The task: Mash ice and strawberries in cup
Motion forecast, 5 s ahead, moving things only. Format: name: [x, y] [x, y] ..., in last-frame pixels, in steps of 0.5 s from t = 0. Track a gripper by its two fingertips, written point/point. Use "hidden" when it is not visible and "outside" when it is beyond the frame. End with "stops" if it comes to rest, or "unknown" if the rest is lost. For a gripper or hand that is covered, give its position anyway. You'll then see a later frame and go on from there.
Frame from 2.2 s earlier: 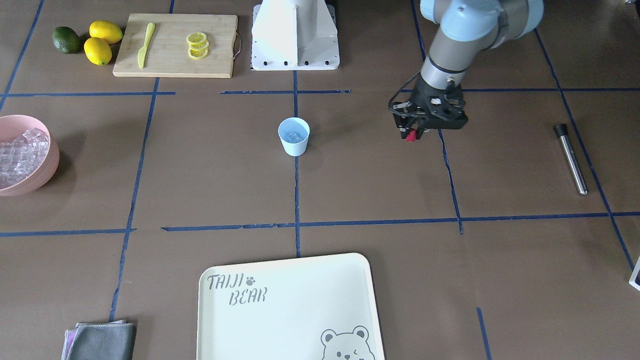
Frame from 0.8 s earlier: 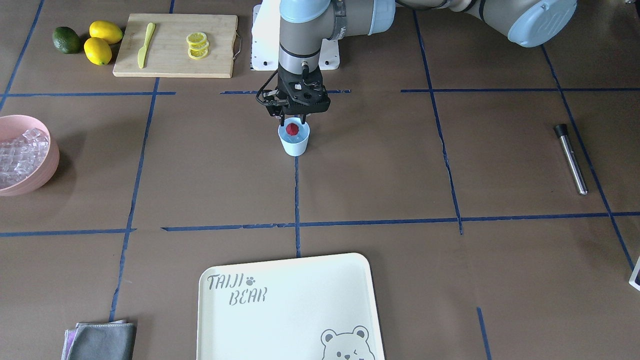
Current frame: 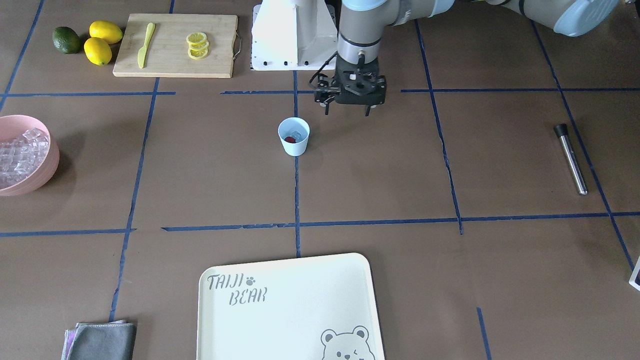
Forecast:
steel muddler with black tip: [571, 158] [571, 158] [571, 158] [571, 158] [571, 158] [571, 158] [571, 158] [572, 159] [573, 160] [567, 165] [557, 173]
robot's left gripper: [362, 115]/[326, 114] [477, 111]/[437, 104] [609, 112]/[566, 103] [630, 139]/[591, 132] [619, 162]/[586, 159] [600, 169]/[568, 165] [590, 175]/[558, 171] [587, 176]/[557, 172] [575, 177]/[565, 175] [575, 179]/[565, 177] [561, 191]/[550, 187]

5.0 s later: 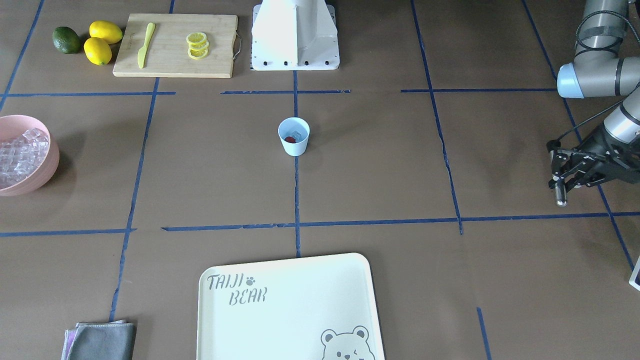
steel muddler with black tip: [557, 173] [520, 169] [443, 151] [341, 124] [298, 105] [281, 100] [284, 107] [286, 112] [284, 110] [283, 108] [312, 122]
robot's left gripper: [560, 191]/[549, 187] [529, 190]/[518, 183] [447, 167]/[437, 157] [339, 138]/[331, 126] [288, 103]/[281, 91] [267, 98]/[261, 87] [272, 103]/[266, 93] [279, 113]/[274, 103] [282, 119]/[276, 109] [278, 110]/[272, 100] [271, 102]/[265, 92]

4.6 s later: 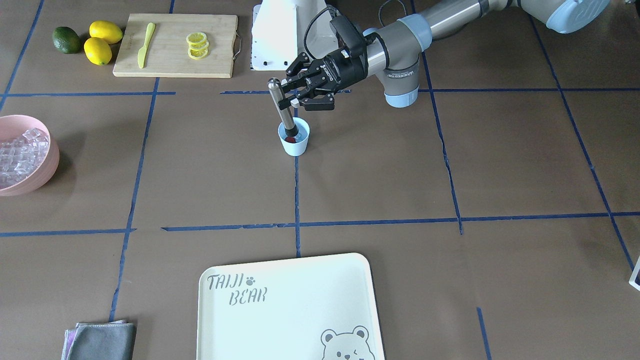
steel muddler with black tip: [283, 108] [319, 126] [356, 143] [423, 154] [515, 157] [540, 156] [565, 155] [580, 155] [573, 156] stops
robot's left gripper: [276, 107]/[271, 97] [274, 106]/[267, 97] [330, 148]/[321, 139] [428, 168]/[417, 161] [524, 169]/[512, 166] [585, 167]/[573, 167] [593, 167]/[582, 167] [588, 170]/[578, 170] [593, 168]/[567, 169] [593, 164]/[560, 161] outside/[636, 137]

